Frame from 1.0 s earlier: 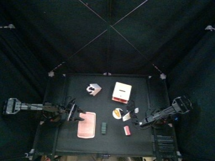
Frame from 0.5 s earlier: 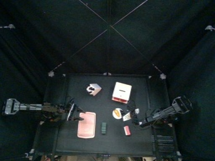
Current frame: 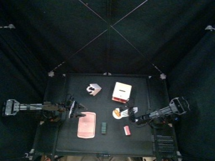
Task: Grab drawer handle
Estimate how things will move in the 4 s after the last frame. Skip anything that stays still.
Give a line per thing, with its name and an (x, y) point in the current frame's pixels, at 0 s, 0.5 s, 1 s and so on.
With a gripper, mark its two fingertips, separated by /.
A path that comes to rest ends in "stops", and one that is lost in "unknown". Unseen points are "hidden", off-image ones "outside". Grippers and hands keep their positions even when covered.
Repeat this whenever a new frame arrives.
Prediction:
robot's left gripper: (87, 108)/(85, 115) (92, 97)/(92, 103) (106, 89)/(108, 93) (113, 89)/(115, 93) (112, 88)/(114, 93) (113, 87)/(115, 92) (115, 89)/(117, 93) stops
robot's right gripper: (119, 107)/(125, 105) (117, 106)/(124, 105) (117, 102)/(124, 103) (117, 100)/(124, 101) (116, 100)/(123, 101) (116, 101)/(123, 101) (116, 100)/(123, 101) (117, 100)/(122, 101) (117, 100)/(121, 100)

